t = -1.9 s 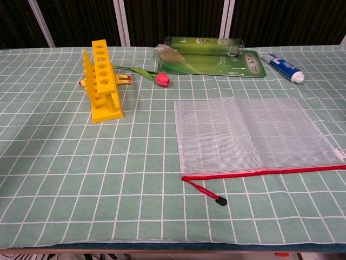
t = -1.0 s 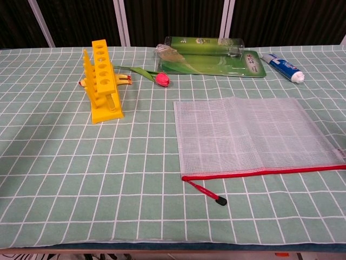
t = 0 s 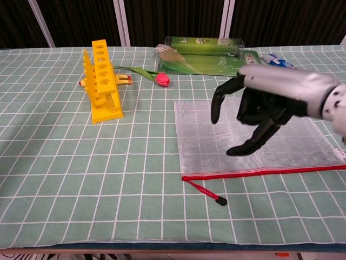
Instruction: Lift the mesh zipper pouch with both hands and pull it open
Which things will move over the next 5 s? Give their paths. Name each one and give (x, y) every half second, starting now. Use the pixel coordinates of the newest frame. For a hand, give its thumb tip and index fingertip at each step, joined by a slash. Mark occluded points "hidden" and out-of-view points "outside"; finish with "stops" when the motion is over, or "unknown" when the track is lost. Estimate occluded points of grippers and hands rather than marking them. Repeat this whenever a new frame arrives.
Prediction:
mesh pouch with red zipper: (252, 138) (252, 138) (252, 138) (252, 138) (252, 138) (252, 138) (252, 138) (252, 138) (252, 138) (252, 137) (258, 132)
right robot hand: (228, 153)/(214, 121) (217, 179)/(208, 151) (208, 199)/(203, 173) (203, 198)/(201, 178) (205, 198)/(204, 180) (209, 195)/(209, 182) (211, 194)/(212, 184) (212, 193)/(213, 186) (213, 189)/(213, 185) (214, 178)/(213, 174) (215, 134)/(214, 130)

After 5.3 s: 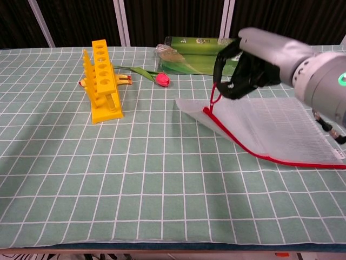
mesh pouch with red zipper: (266, 126) (261, 110) (257, 109) (257, 109) (257, 109) (257, 110) (257, 111) (256, 110) (253, 101) (248, 89) (241, 74)
left robot hand: outside outside (113, 47)/(135, 17) (161, 61)/(179, 42) (183, 70)/(196, 56) (196, 69)/(204, 58) (205, 67)/(209, 59) (208, 63)/(211, 57) (209, 53)/(212, 47) (217, 38)/(219, 31) (219, 16)/(222, 12)
right robot hand: (218, 86)/(217, 83) (213, 36)/(211, 33) (209, 28)/(207, 24) (210, 29)/(208, 26) (215, 28)/(213, 25) (221, 29)/(219, 26) (226, 30)/(223, 28) (229, 33)/(226, 31) (238, 40)/(235, 40) (250, 53)/(249, 60) (262, 61)/(262, 73)

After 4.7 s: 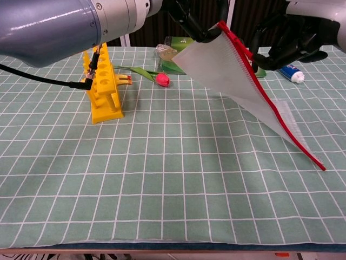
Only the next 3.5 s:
mesh pouch with red zipper: (247, 84) (237, 68) (231, 56) (231, 44) (233, 41) (231, 36) (234, 69) (235, 139)
left robot hand: (220, 31)/(223, 24) (218, 6)/(221, 4) outside outside outside outside (136, 9)/(151, 0) (75, 35)/(93, 2)
right robot hand: (254, 57)/(255, 69) (267, 63)/(267, 75) (306, 50)/(304, 62) outside outside outside outside outside

